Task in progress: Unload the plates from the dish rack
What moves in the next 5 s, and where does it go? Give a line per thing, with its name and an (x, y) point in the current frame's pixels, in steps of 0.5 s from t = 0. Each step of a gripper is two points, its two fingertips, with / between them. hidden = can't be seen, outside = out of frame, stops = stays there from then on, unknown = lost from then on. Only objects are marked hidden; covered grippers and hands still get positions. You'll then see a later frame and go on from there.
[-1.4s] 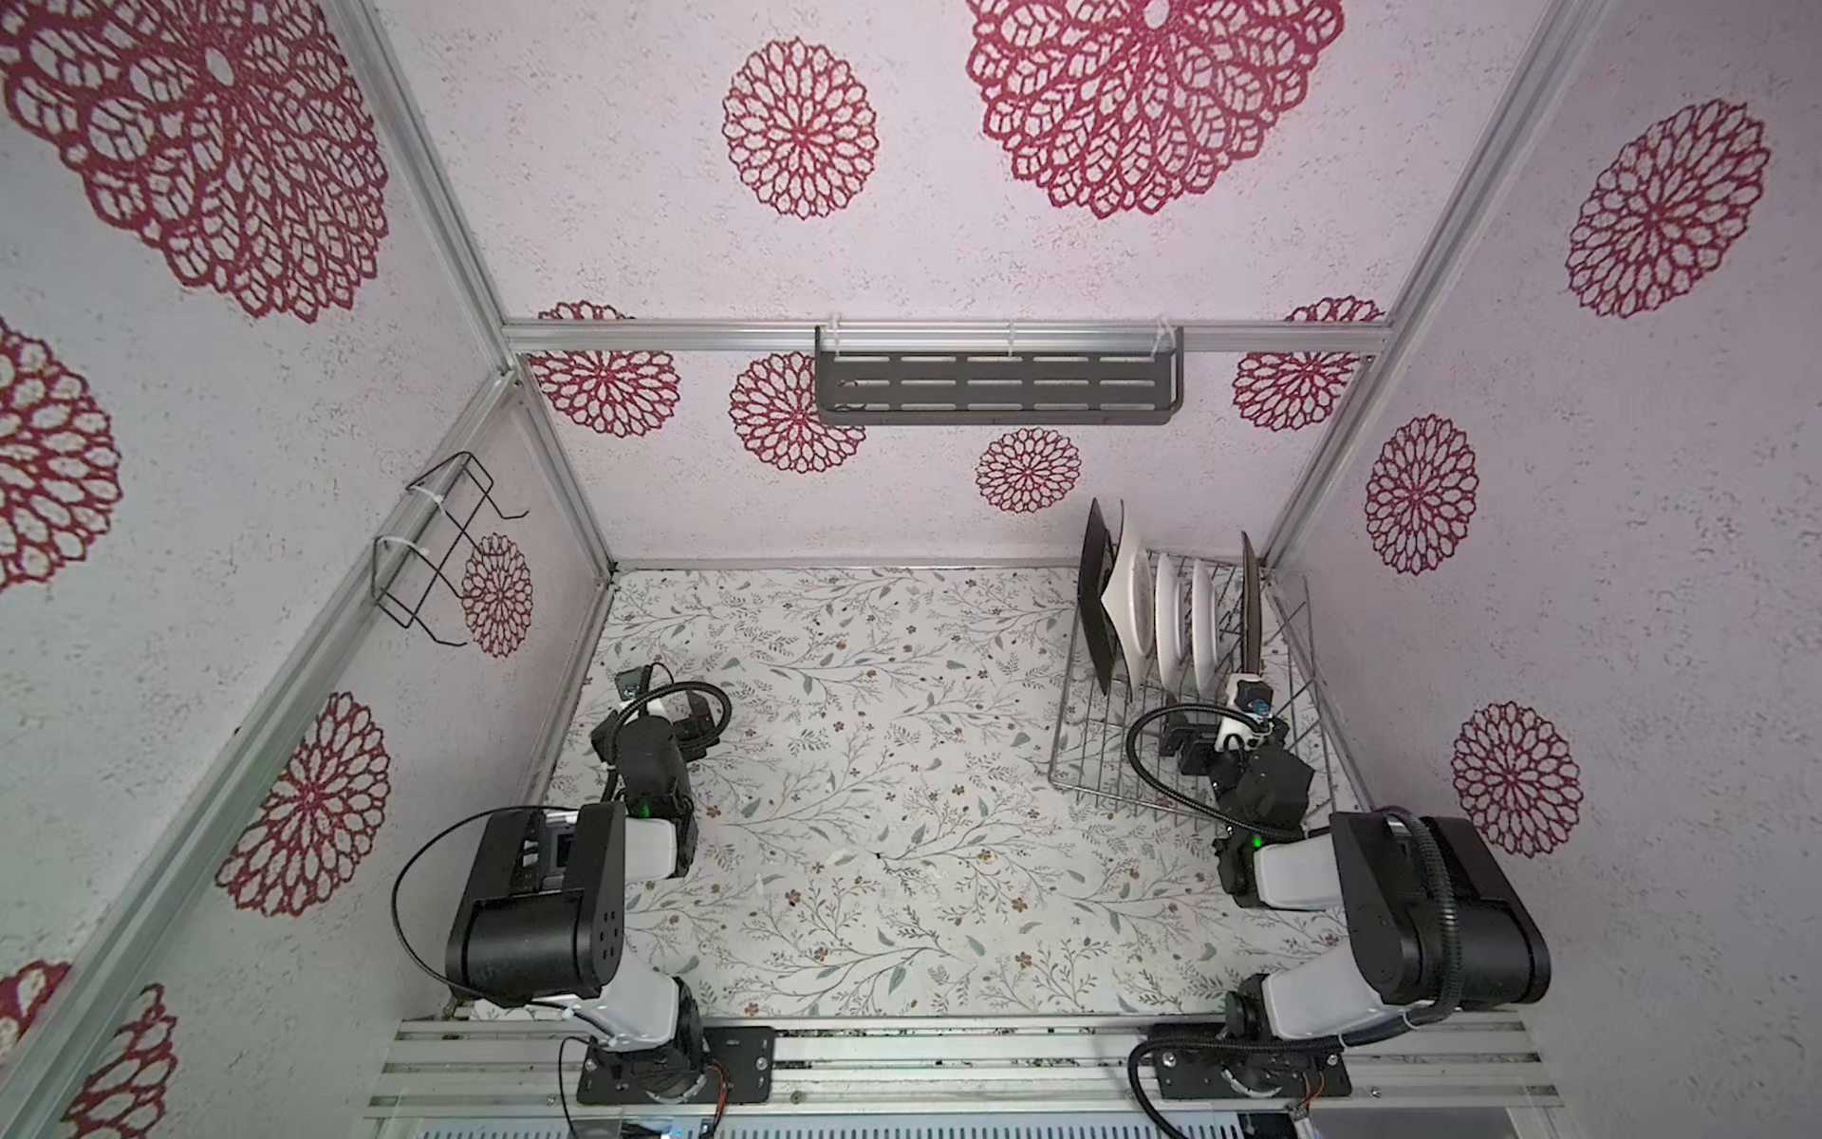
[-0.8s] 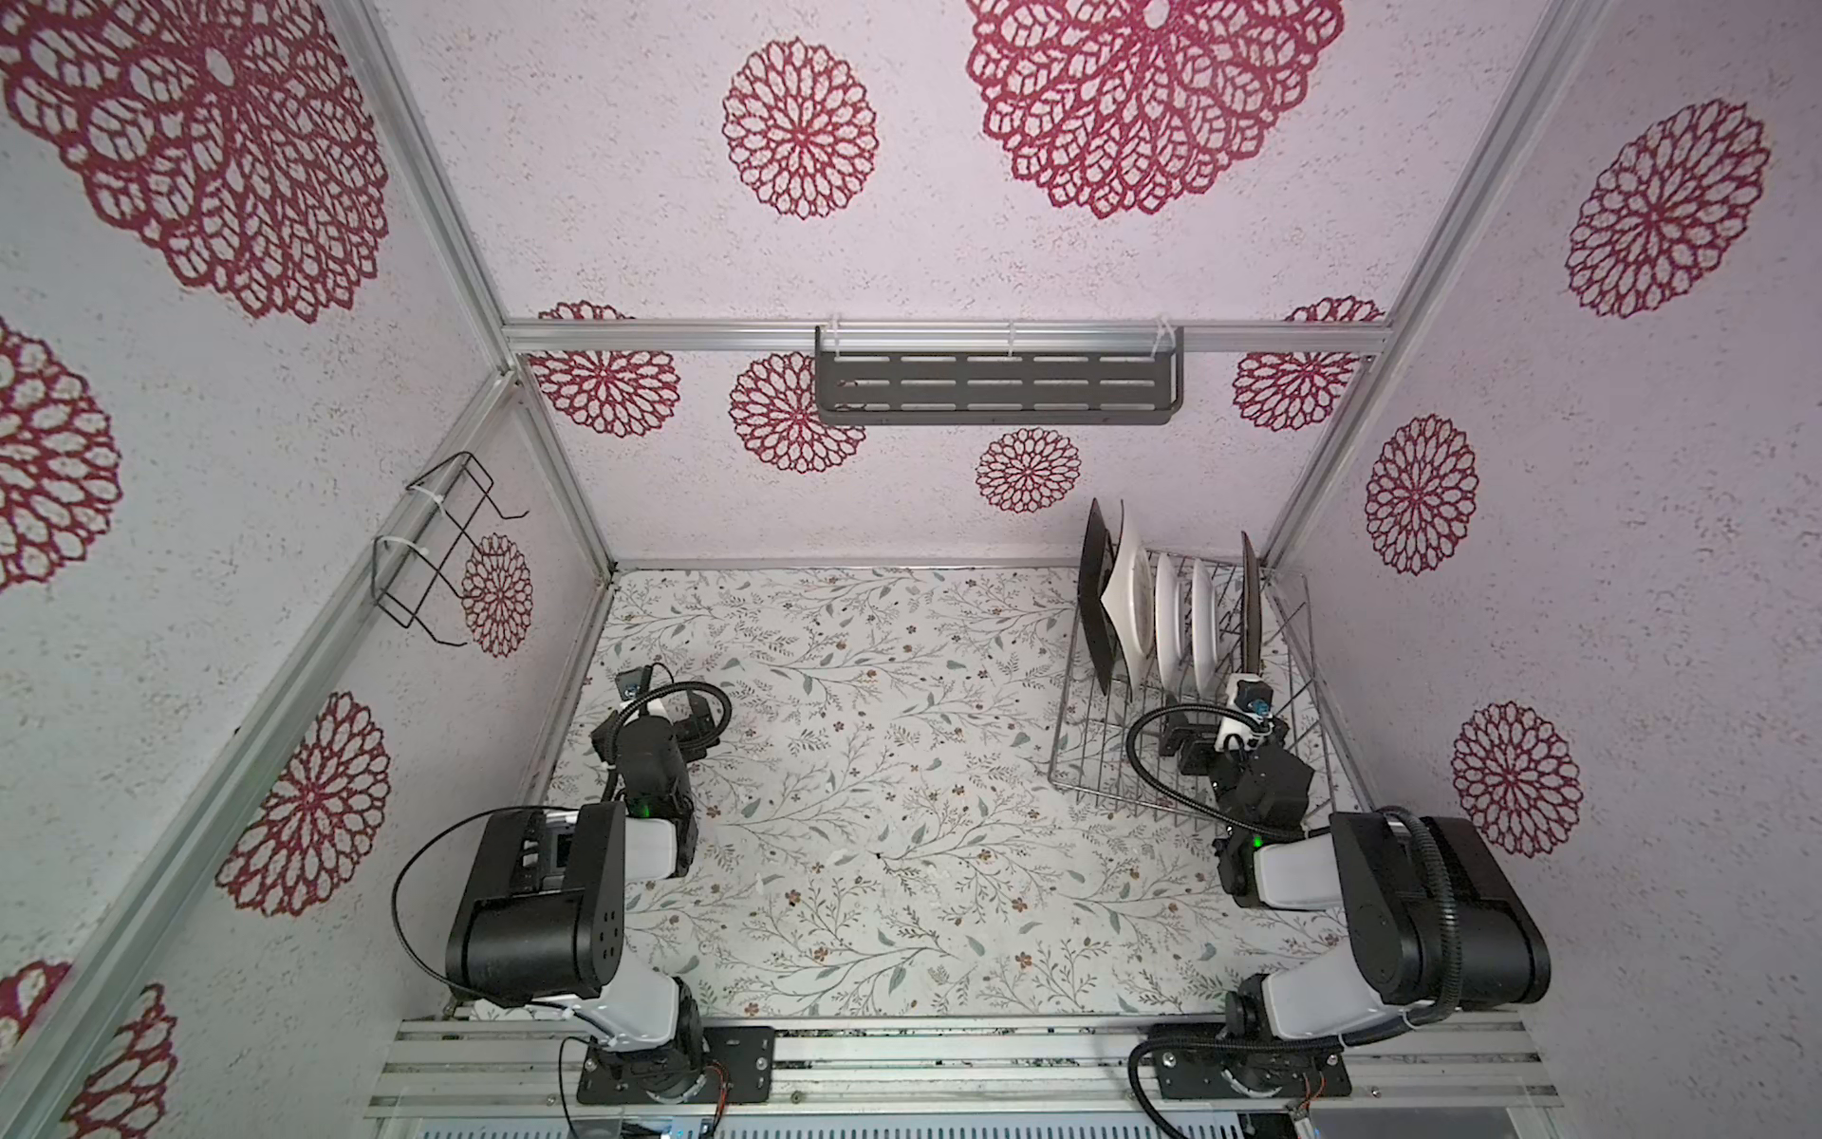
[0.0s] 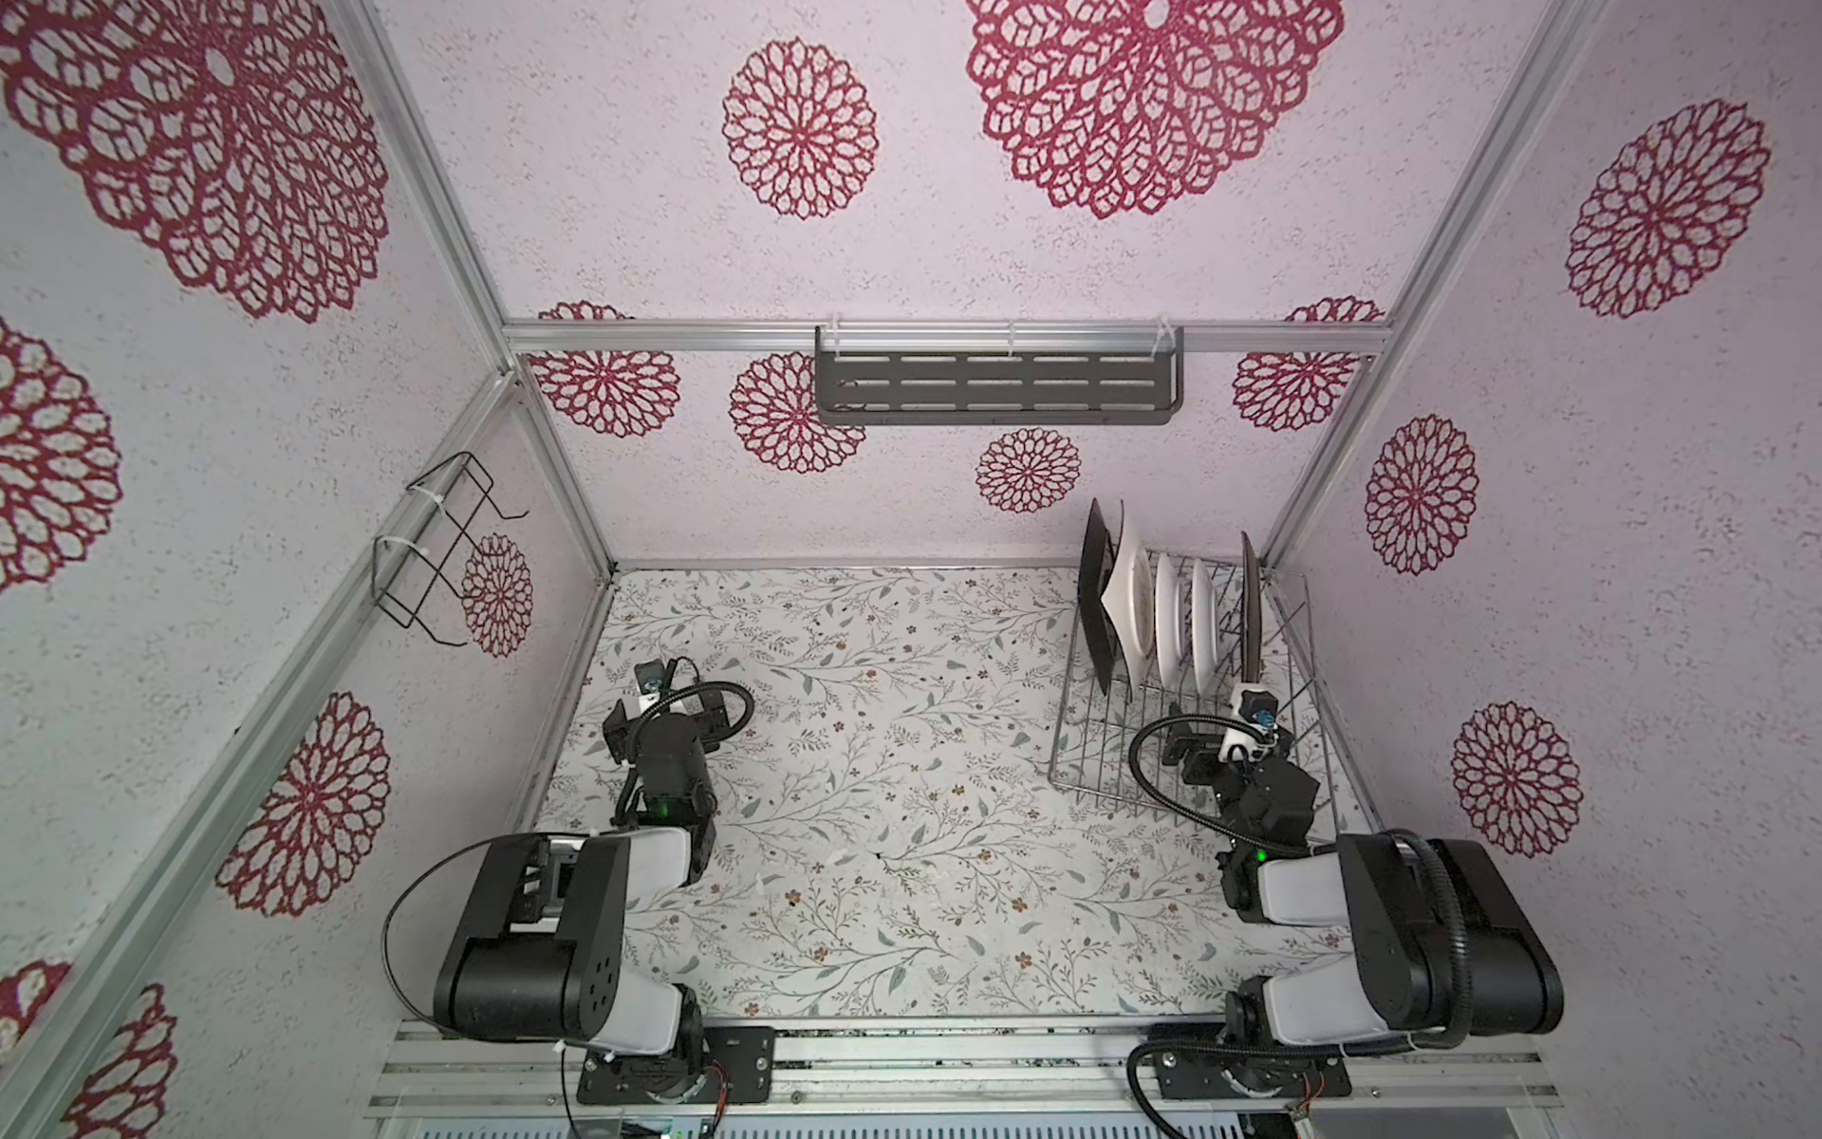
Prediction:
robot's left gripper: (622, 704)/(696, 683) (672, 659)/(754, 650) (734, 713)/(812, 702) (771, 746)/(843, 733) (786, 748)/(857, 738) (796, 737)/(866, 728) (823, 723)/(891, 718) (841, 724)/(909, 723) stops
robot's right gripper: (1172, 707)/(1246, 710) (1188, 679)/(1268, 683) (1239, 610)/(1331, 636) (1149, 623)/(1236, 630) (1112, 560)/(1196, 572) (1107, 542)/(1176, 551) (1092, 550)/(1147, 554) (1104, 543)/(1160, 552) (1100, 552)/(1148, 559) (1115, 557)/(1153, 561) (1120, 558)/(1153, 562)

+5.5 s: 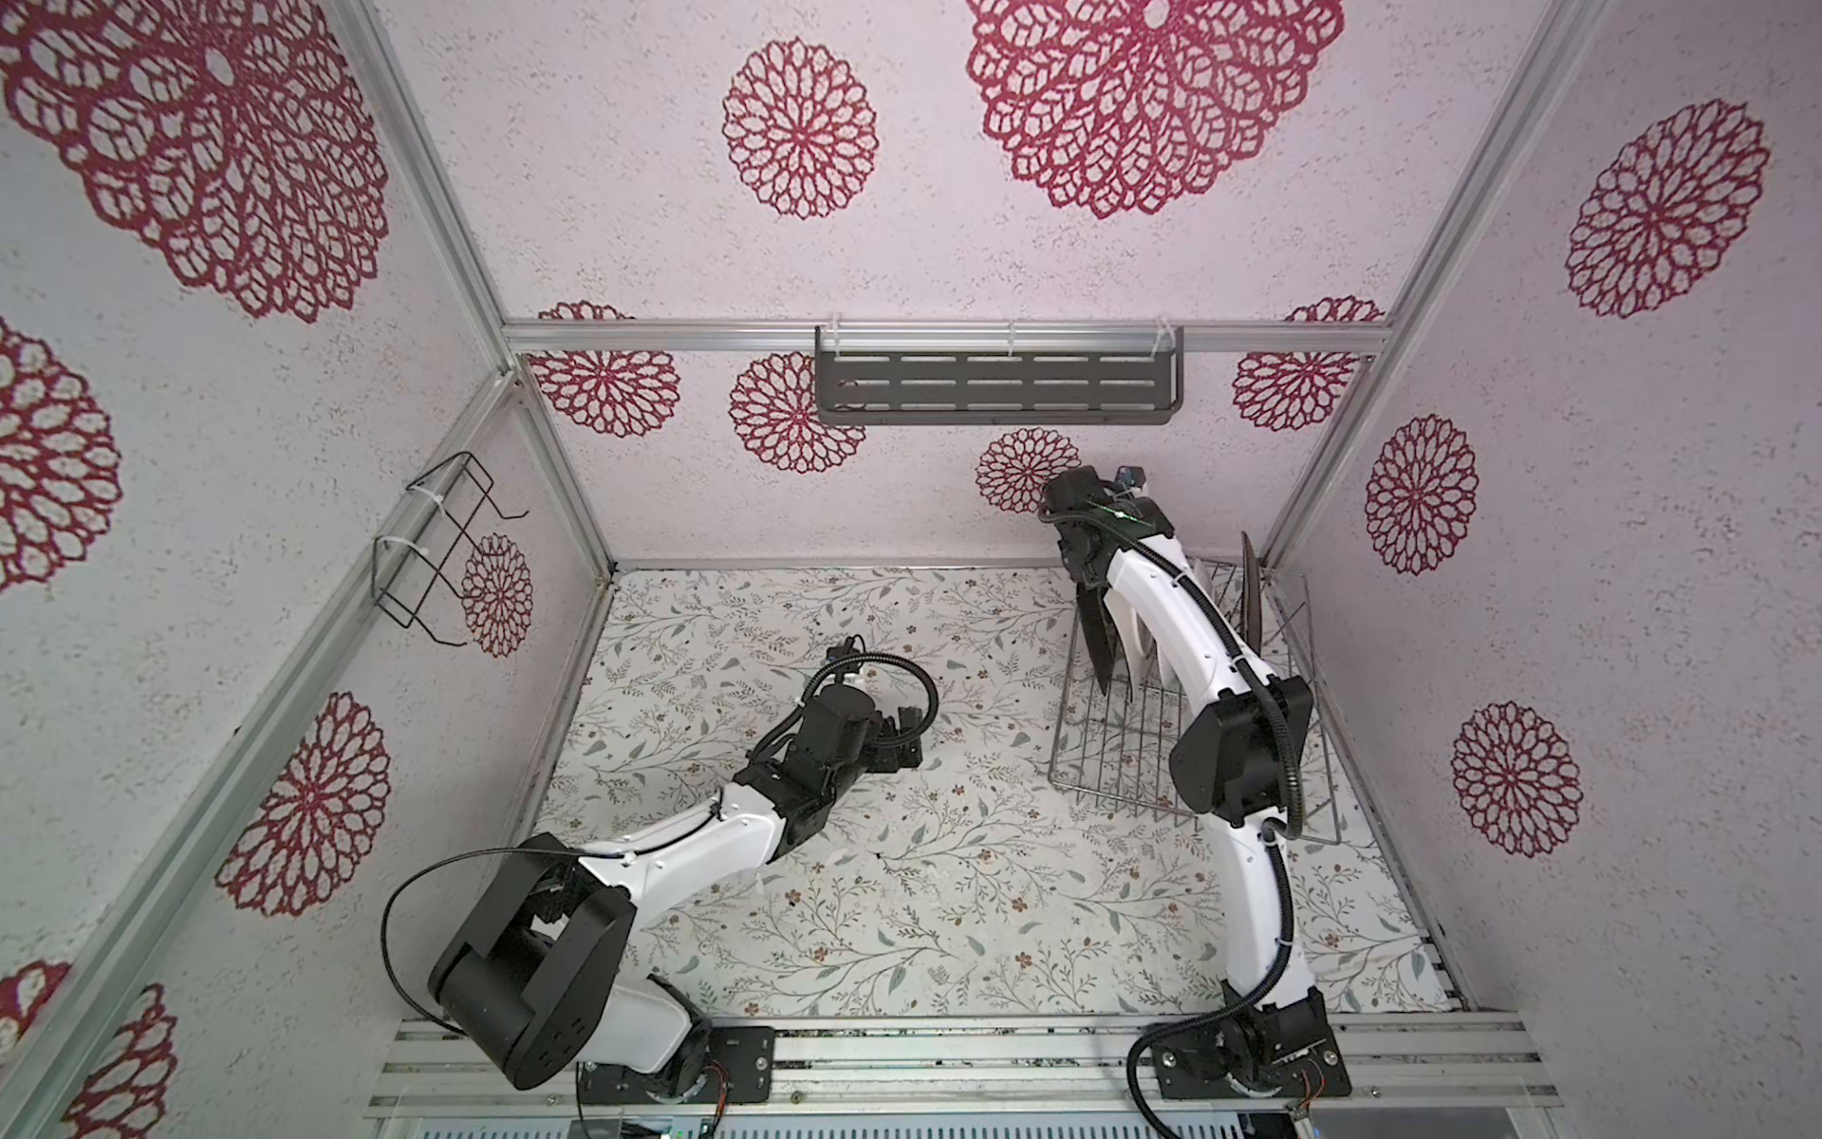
white square plate: (1127, 592) (1127, 592) (1127, 592) (1130, 592) (1130, 590) (1130, 587) (1130, 584) (1127, 572) (1127, 561) (1126, 554) (1120, 544)
robot's right gripper: (1121, 563)/(1152, 567) (1122, 567)/(1145, 570) (1124, 568)/(1142, 570) (1135, 567)/(1149, 568) (1144, 566)/(1151, 566) (1144, 565)/(1152, 565) (1146, 564)/(1152, 564) (1143, 555)/(1149, 555) (1138, 548)/(1144, 547) (1137, 542)/(1143, 540) (1131, 535)/(1137, 533)

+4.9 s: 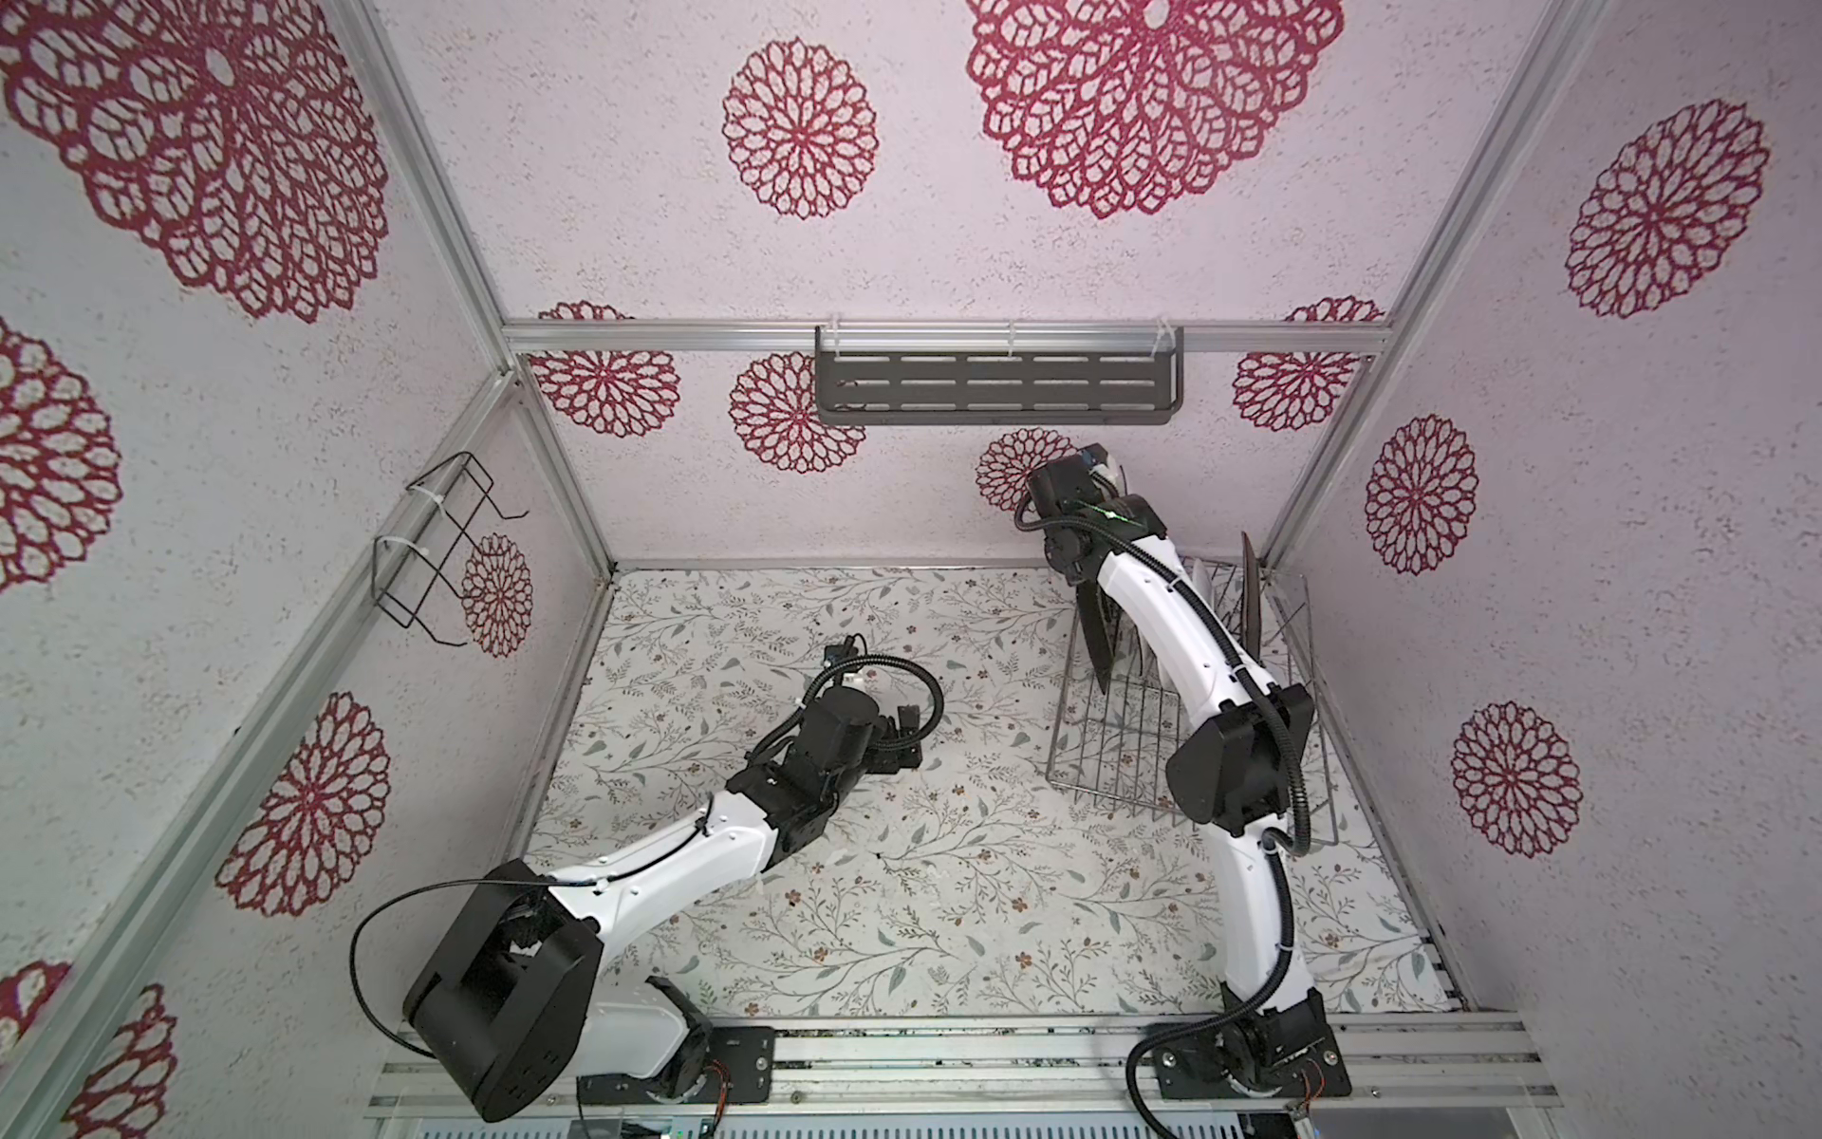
white square plate: (1122, 547) (1115, 532) (1107, 518) (1112, 494) (1144, 495) (1118, 534) (1044, 584) (1000, 585) (981, 566) (959, 575) (967, 597)
robot's left gripper: (848, 714)/(917, 713) (848, 709)/(918, 708) (851, 710)/(921, 710) (855, 704)/(926, 704) (845, 702)/(918, 700) (829, 696)/(902, 686) (789, 703)/(856, 678) (807, 710)/(856, 675) (816, 699)/(848, 665) (844, 688)/(872, 656) (888, 695)/(917, 666)
robot's right gripper: (1131, 536)/(1137, 534) (1126, 528)/(1132, 526) (1116, 500)/(1122, 498) (1122, 476)/(1129, 474) (1168, 467)/(1177, 466) (1185, 546)/(1193, 547) (1093, 606)/(1098, 608) (1048, 605)/(1052, 607) (1036, 605)/(1038, 608) (1018, 618)/(1019, 622) (1034, 652)/(1035, 655)

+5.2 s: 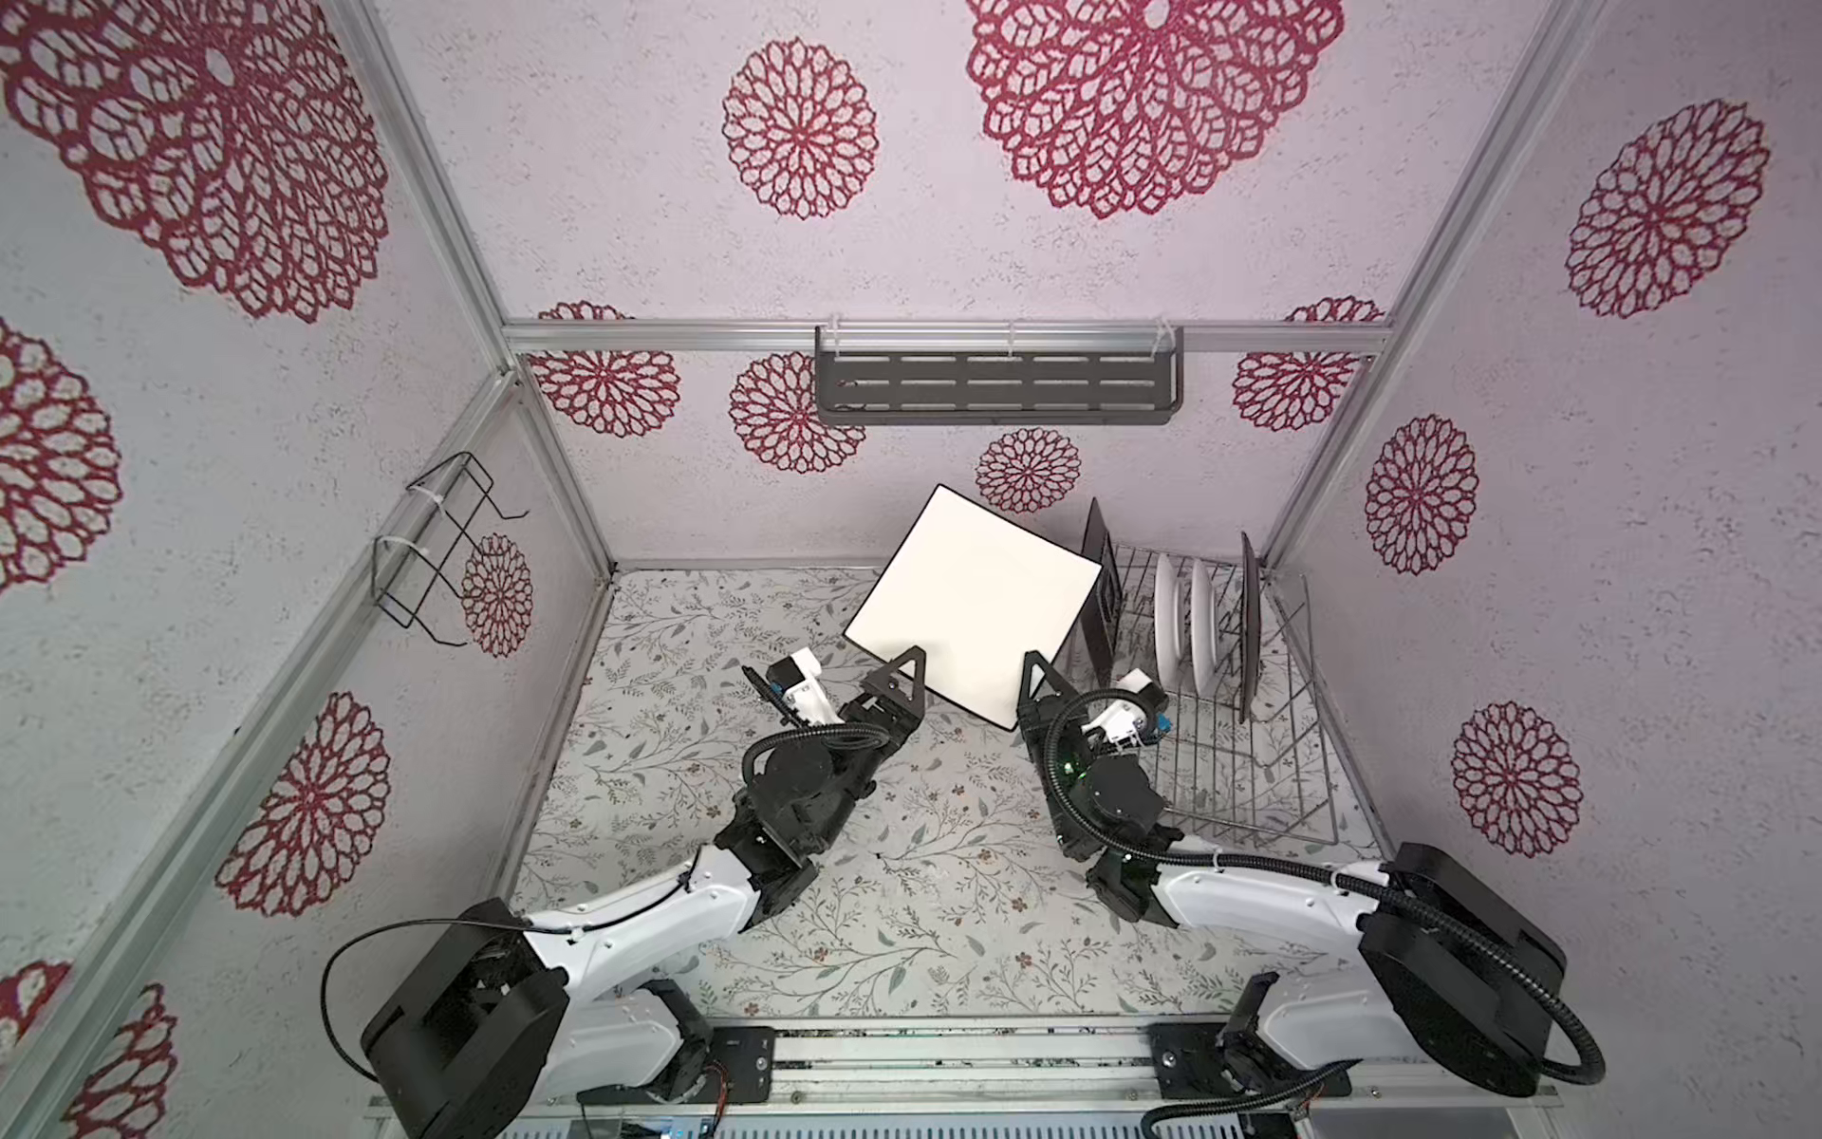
white square plate: (971, 607) (965, 604) (945, 609) (932, 604) (922, 607) (883, 607) (809, 612) (768, 653) (740, 669) (730, 672) (711, 670)
robot's left gripper: (893, 679)/(920, 651) (902, 673)/(925, 646) (908, 663)/(920, 647) (908, 654)/(912, 649) (894, 655)/(897, 651) (857, 657)/(860, 652) (794, 663)/(795, 656) (759, 708)/(761, 701) (733, 718)/(734, 710) (728, 714)/(728, 706) (704, 709)/(704, 701)
robot's right gripper: (1028, 655)/(1029, 658) (1023, 654)/(1024, 657) (1003, 659)/(1003, 662) (991, 652)/(991, 655) (981, 647)/(982, 661) (986, 629)/(984, 656) (987, 633)/(993, 663) (948, 682)/(966, 711) (930, 708)/(960, 733) (929, 700)/(972, 713) (922, 711)/(968, 720)

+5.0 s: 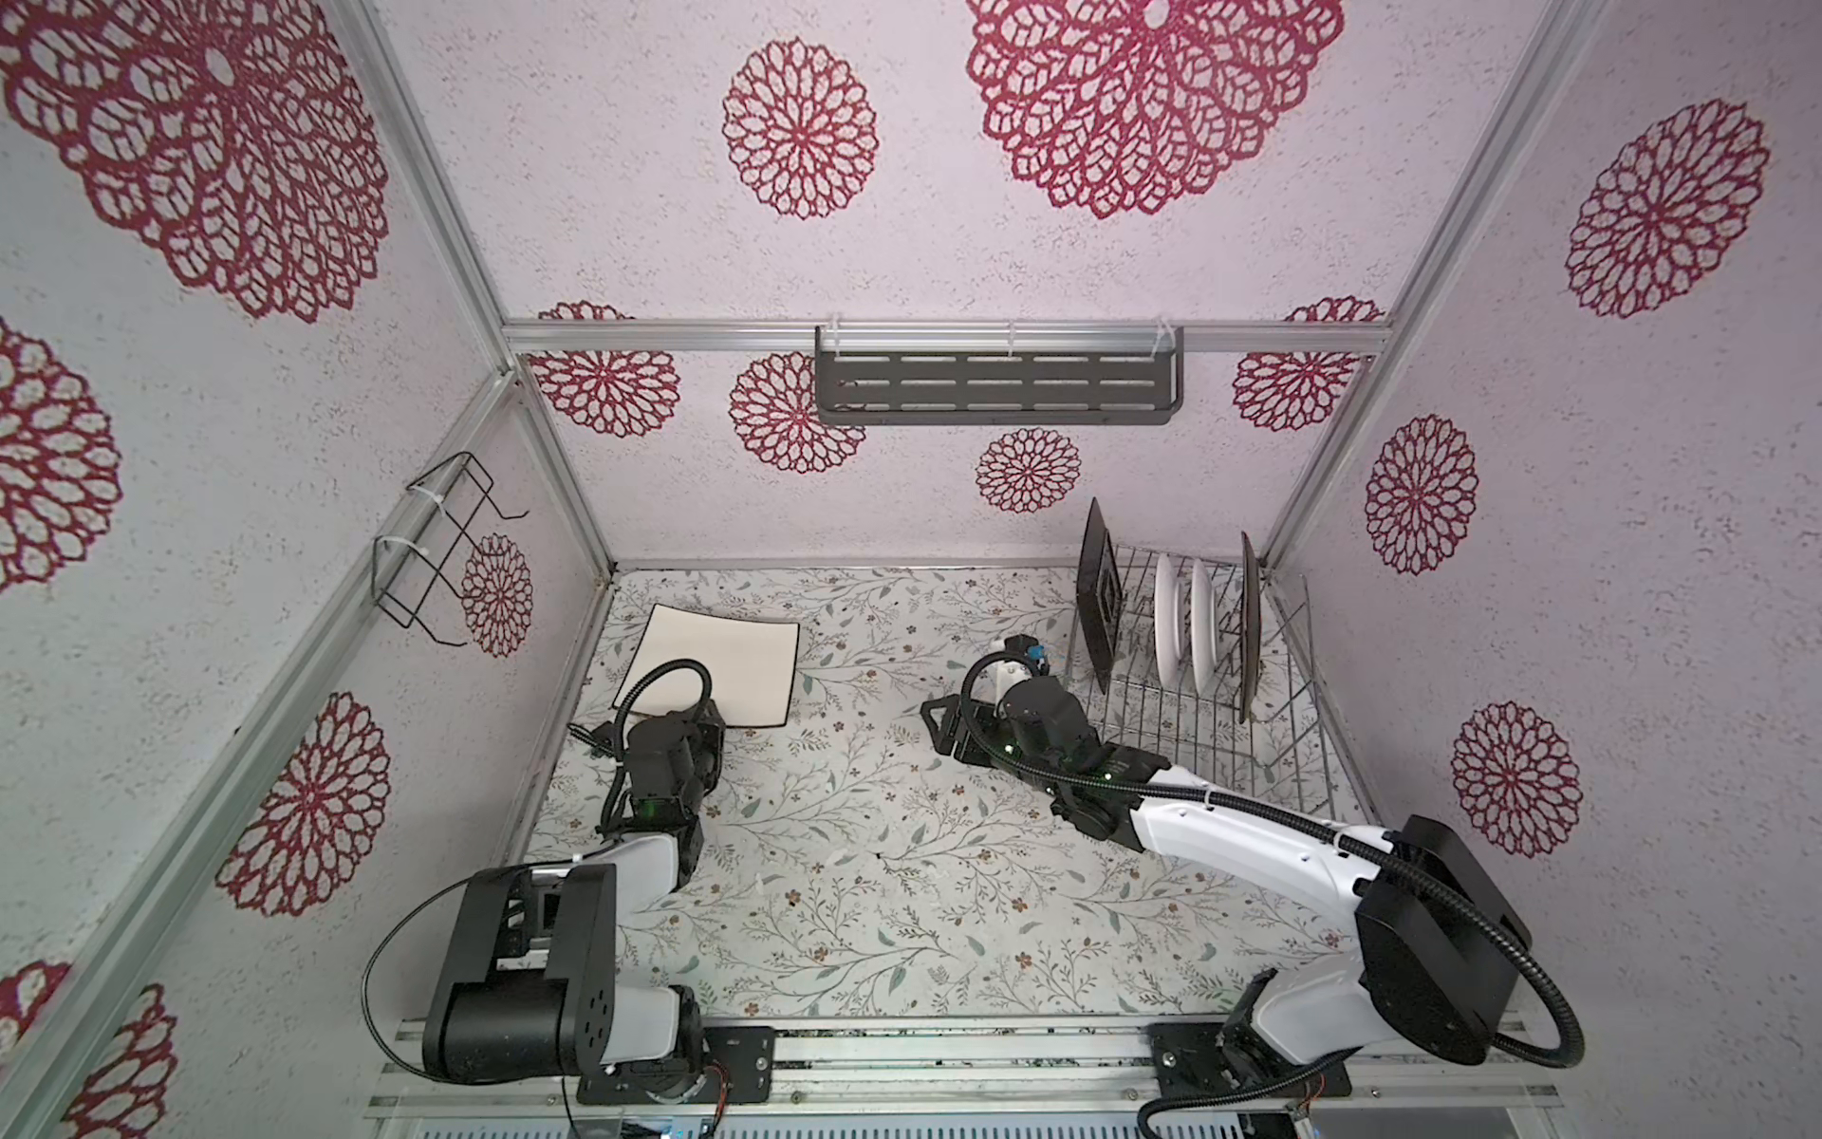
robot's left gripper: (706, 709)/(706, 701) (701, 720)/(701, 711) (698, 726)/(697, 718) (698, 730)/(697, 722) (696, 728)/(692, 700) (697, 737)/(693, 696) (700, 746)/(699, 698) (699, 752)/(701, 694) stops

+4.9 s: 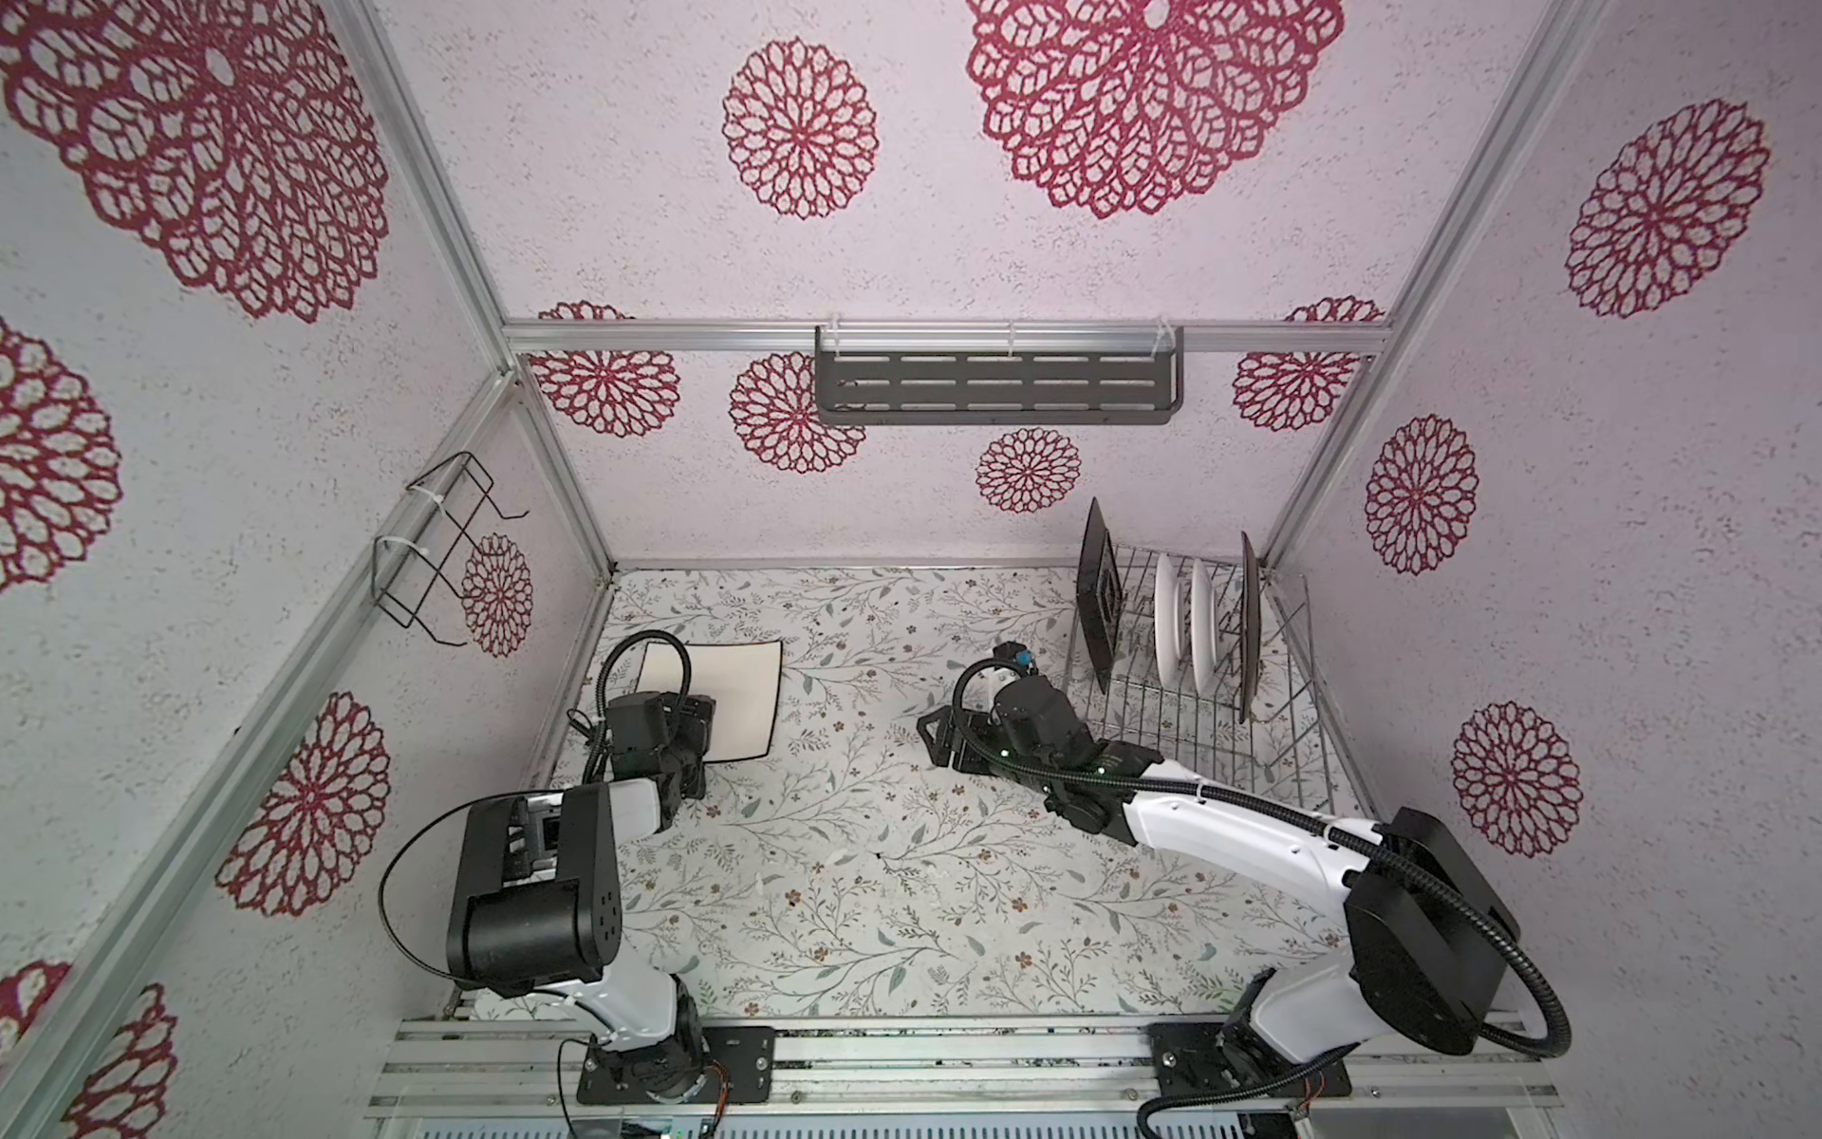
robot's left gripper: (697, 762)/(704, 700) (696, 770)/(703, 707) (696, 781)/(703, 718) (691, 807)/(706, 742) (689, 760)/(722, 700) (736, 742)/(774, 690) (752, 730)/(790, 680) stops
robot's right gripper: (920, 724)/(970, 732) (932, 724)/(983, 732) (942, 724)/(993, 733) (949, 723)/(1002, 730) (1035, 676)/(1103, 685) (1053, 614)/(1129, 613) (1048, 597)/(1108, 594) (1065, 585)/(1117, 587) (1072, 596)/(1110, 598) stops

